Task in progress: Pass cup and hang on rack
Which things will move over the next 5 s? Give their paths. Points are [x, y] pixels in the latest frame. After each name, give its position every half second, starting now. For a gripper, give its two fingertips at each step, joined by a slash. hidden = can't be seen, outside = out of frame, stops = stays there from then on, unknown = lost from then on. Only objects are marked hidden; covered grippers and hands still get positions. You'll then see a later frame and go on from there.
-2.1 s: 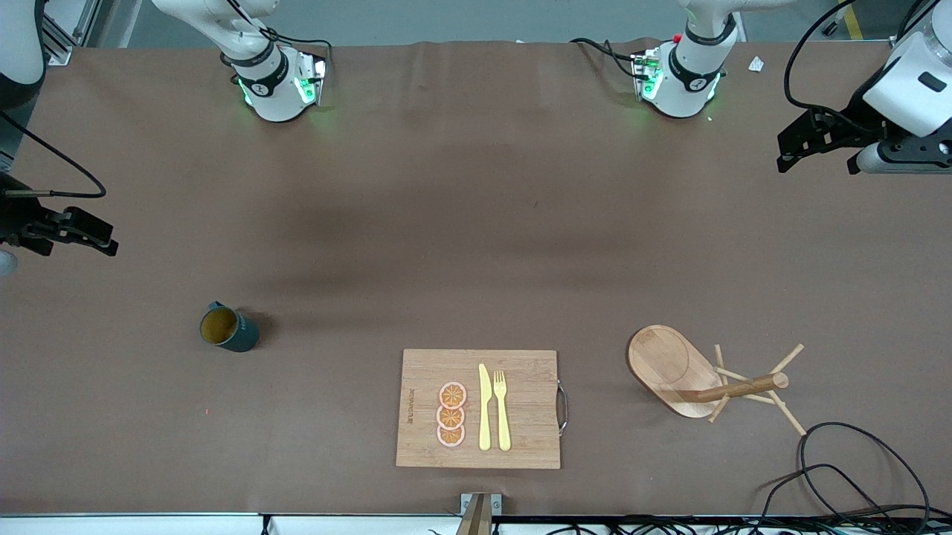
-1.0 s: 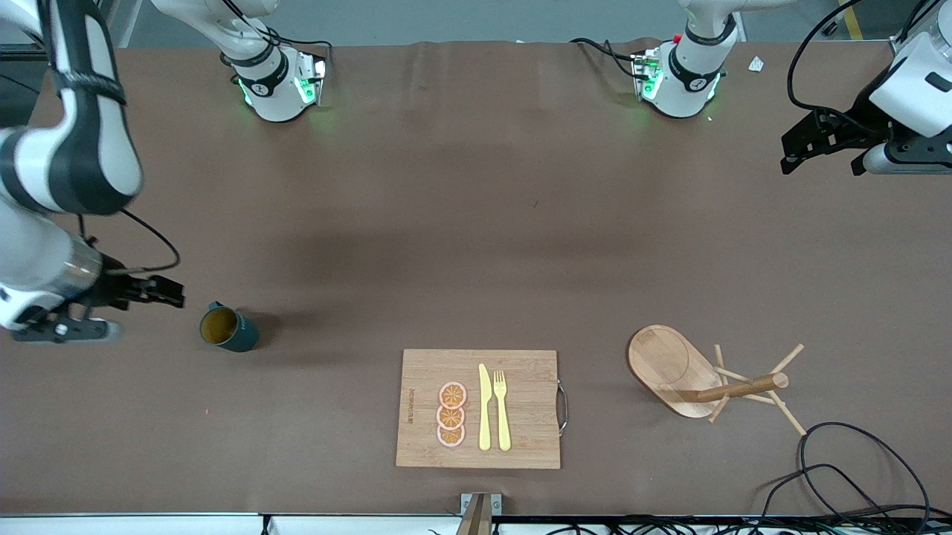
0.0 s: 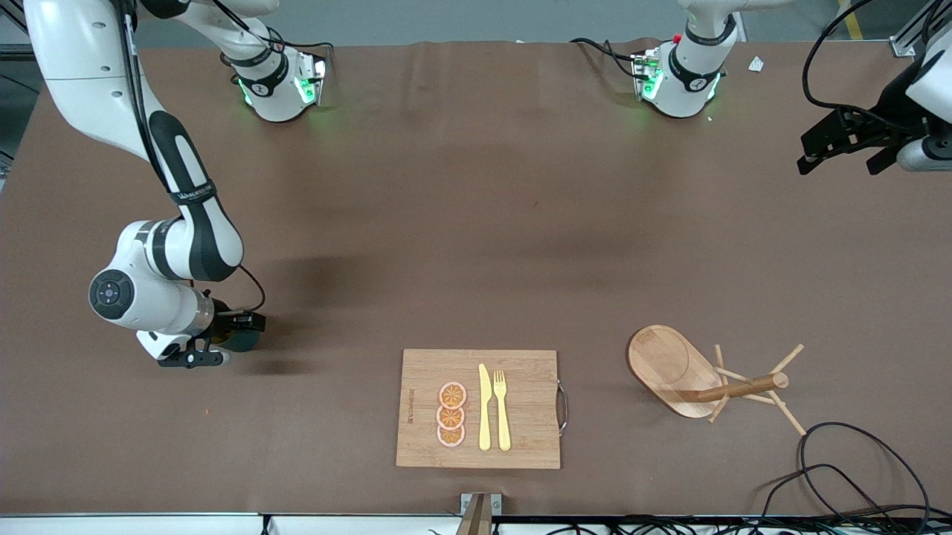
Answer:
dark teal mug: [231, 328] [243, 335] [298, 328] [422, 301] [506, 290] [523, 285] stops
robot's left gripper: [800, 171]/[864, 171] [809, 175]/[872, 174] [814, 176]/[877, 174] [813, 176]/[875, 174] [808, 177]/[871, 176] [806, 181]/[867, 180] [801, 179]/[863, 178] [783, 185]/[843, 182] [685, 171]/[741, 155] [573, 144]/[623, 117] [495, 179]/[533, 150]
robot's right gripper: [227, 327]/[260, 326] [251, 331]/[254, 331] [290, 332]/[292, 331] [439, 288]/[441, 288] [521, 279]/[522, 279] [532, 277]/[538, 277] [482, 291]/[521, 289] [266, 325]/[319, 326] [105, 325]/[156, 339] [9, 294]/[68, 303] [9, 249]/[73, 249]

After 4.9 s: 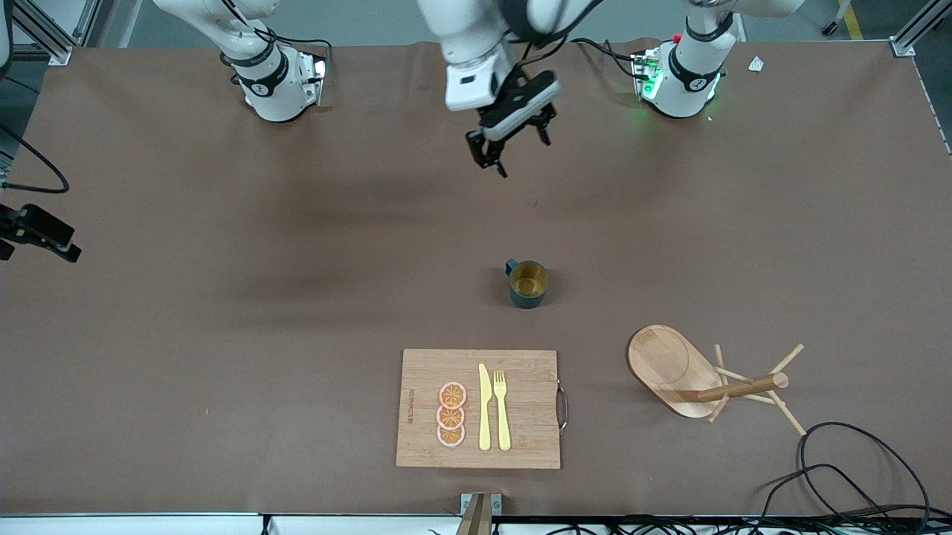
dark teal mug: [527, 284] [527, 284] [527, 284] [527, 284] [527, 284] [527, 284] [527, 284] [527, 284] [528, 287] [533, 295] [538, 303]
robot's left gripper: [505, 173]/[545, 144] [499, 205]/[529, 178] [500, 226]/[527, 199] [492, 240]/[518, 216] [491, 248]/[517, 227] [495, 261]/[520, 241] [490, 267]/[515, 249] [500, 274]/[524, 257] [509, 277]/[526, 265] [515, 275]/[521, 270] [514, 289]/[522, 284]
robot's right gripper: [13, 254]/[75, 257] [19, 242]/[85, 239] [21, 239]/[87, 232] [10, 232]/[78, 225] outside/[68, 224] stops

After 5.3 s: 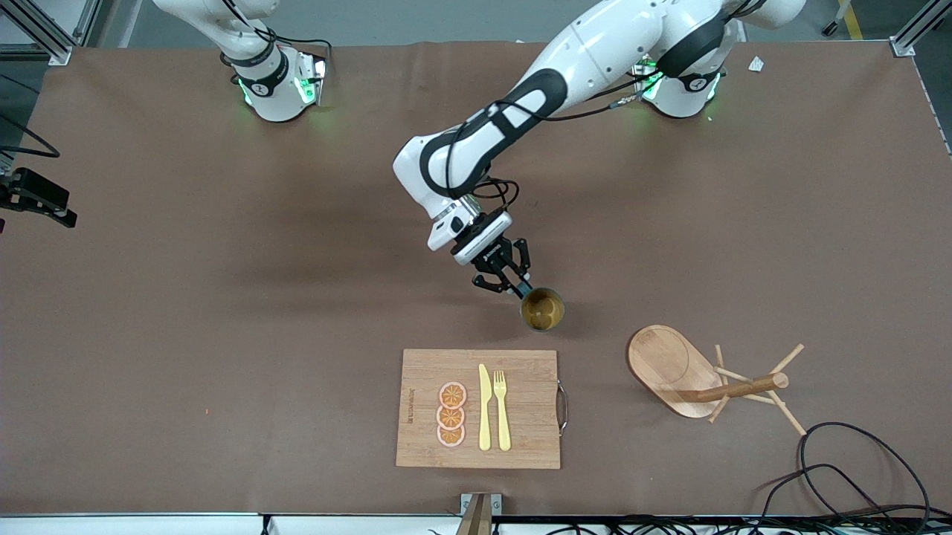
dark teal mug: [541, 308] [576, 311] [619, 322] [648, 333] [664, 349] [677, 368] [686, 369] [695, 357] [703, 355] [709, 358] [716, 360]
robot's left gripper: [523, 298]/[531, 291] [557, 299]/[565, 291] [610, 307]/[615, 297] [654, 325]/[656, 313] [681, 351]/[680, 338] [689, 366]/[687, 353] [697, 368]/[695, 356] [707, 351]/[706, 339] [712, 351]/[712, 340] [721, 354]/[721, 343] [726, 355]/[726, 344]

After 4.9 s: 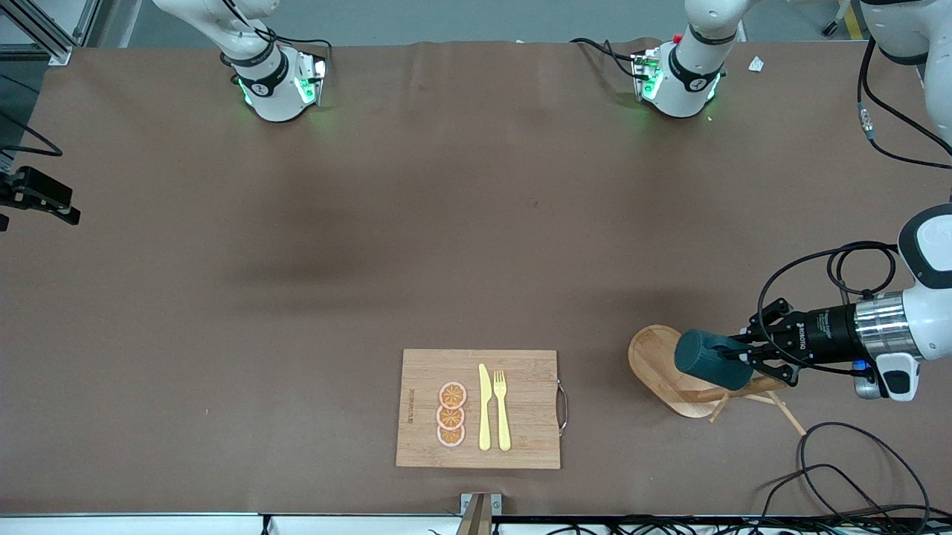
dark teal mug: [716, 360] [718, 360] [721, 362] [716, 377] stops
robot's left gripper: [726, 355]/[726, 344] [728, 356]/[728, 345] [731, 359]/[731, 347] [738, 374]/[737, 342] [752, 383]/[748, 332] [783, 349]/[790, 300] [754, 309]/[773, 263] [761, 295]/[783, 248] [765, 260]/[811, 226] [773, 214]/[833, 197] [765, 177]/[827, 170]

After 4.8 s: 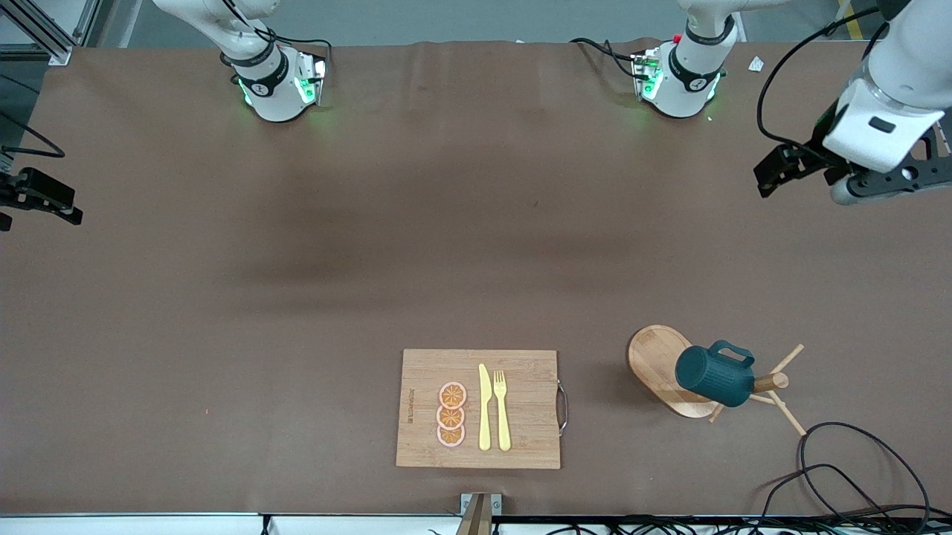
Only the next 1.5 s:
robot's left gripper: [762, 193]/[823, 181] [771, 171]/[835, 167] [784, 169]/[849, 169] [791, 168]/[856, 167]

